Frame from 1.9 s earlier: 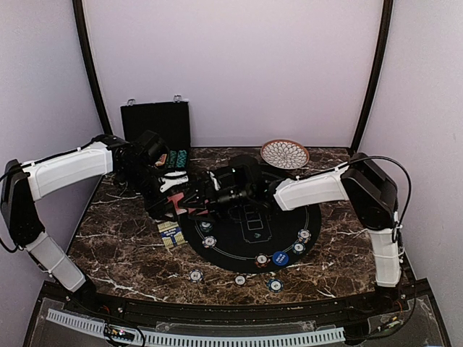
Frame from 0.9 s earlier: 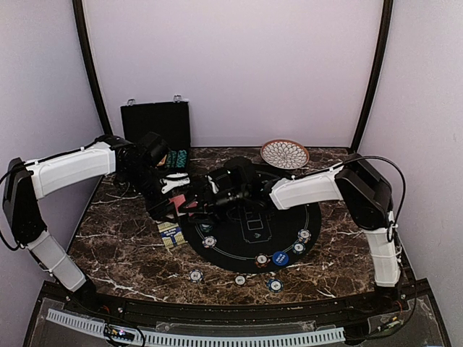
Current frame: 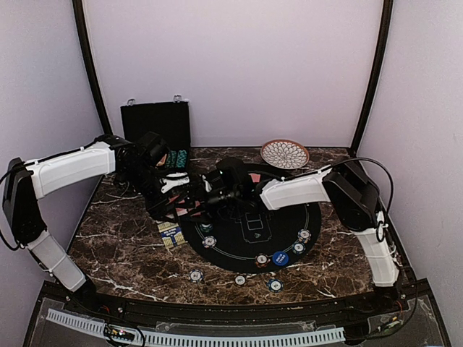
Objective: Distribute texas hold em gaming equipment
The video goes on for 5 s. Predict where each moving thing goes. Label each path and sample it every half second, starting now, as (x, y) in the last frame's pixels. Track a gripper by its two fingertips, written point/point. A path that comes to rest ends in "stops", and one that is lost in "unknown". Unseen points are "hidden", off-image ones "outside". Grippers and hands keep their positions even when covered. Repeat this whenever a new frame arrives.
red-backed playing card: (180, 204) (181, 204) (183, 204) (185, 205) (187, 205) (227, 211) (258, 222) (274, 232) (275, 237) stops
right gripper: (174, 205)/(181, 217) (178, 203)/(184, 215) (182, 202)/(187, 213) (187, 202)/(190, 210) (192, 204)/(193, 207) (235, 206)/(236, 209) (265, 216)/(267, 218) (283, 219)/(283, 223) (288, 205)/(284, 216) (232, 197)/(242, 209) (187, 201)/(200, 213)

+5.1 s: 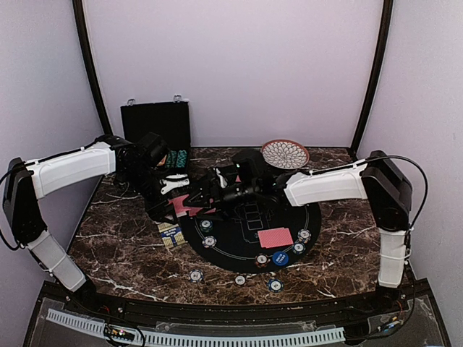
right gripper: (183, 202)/(196, 215) (180, 203)/(193, 216) (175, 204)/(187, 217) (172, 206)/(185, 218) (174, 201)/(186, 212) (174, 201)/(187, 212) (175, 201)/(187, 212) (178, 203)/(190, 215) stops

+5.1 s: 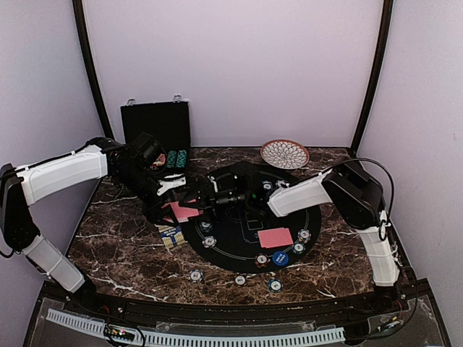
red-backed playing card: (184, 210) (184, 210) (184, 210) (184, 210) (186, 210) (190, 208) (198, 203) (207, 189) (208, 188) (206, 192) (204, 197)
right gripper: (179, 204)/(190, 217) (184, 205)/(188, 208) (189, 204)/(190, 207) (182, 205)/(190, 208) (186, 207)/(189, 210) (195, 205)/(196, 208) (205, 199)/(206, 202) (213, 186)/(214, 188) (215, 184)/(217, 187) (215, 187)/(217, 191) (214, 190)/(218, 196)

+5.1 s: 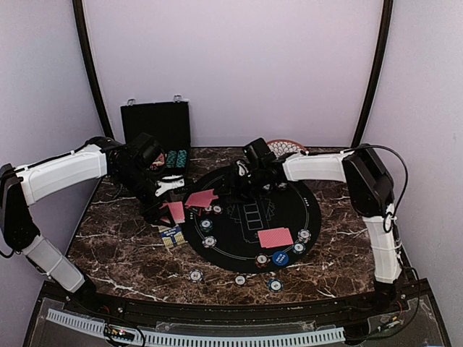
red-backed playing card: (173, 211) (173, 211) (174, 208) (176, 206) (177, 203) (182, 203) stops
right gripper: (214, 191)/(218, 197) (197, 189)/(212, 200) (186, 195)/(199, 208) (179, 199)/(190, 213) (172, 200)/(183, 216) (177, 200)/(187, 214) (183, 200)/(190, 211) (188, 201)/(191, 206) (209, 187)/(211, 189) (209, 186)/(215, 197) (198, 199)/(200, 207)

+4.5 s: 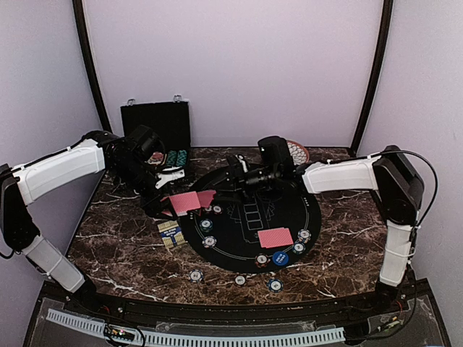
red-backed playing card: (185, 202) (185, 202) (195, 194) (209, 180) (223, 167) (243, 167) (247, 173) (248, 176) (249, 176) hidden (249, 176)
right gripper: (208, 186)/(215, 198) (197, 200)/(199, 208) (203, 195)/(204, 201) (218, 181)/(219, 186) (232, 167)/(234, 170) (248, 167)/(249, 170) (252, 172)/(254, 174) (255, 175)/(257, 178) (257, 166)/(262, 174) (227, 186)/(238, 197) (200, 196)/(214, 209)

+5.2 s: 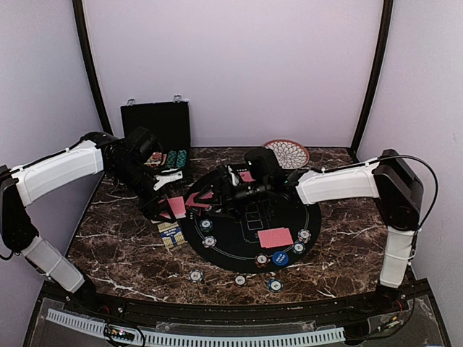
right gripper: (194, 199)/(208, 213) (186, 203)/(200, 216) (178, 204)/(191, 218) (169, 205)/(182, 219) (172, 205)/(184, 219) (173, 205)/(185, 218) (174, 205)/(186, 218) (177, 205)/(188, 216) (179, 202)/(190, 214) (175, 196)/(188, 211) (181, 202)/(189, 212)

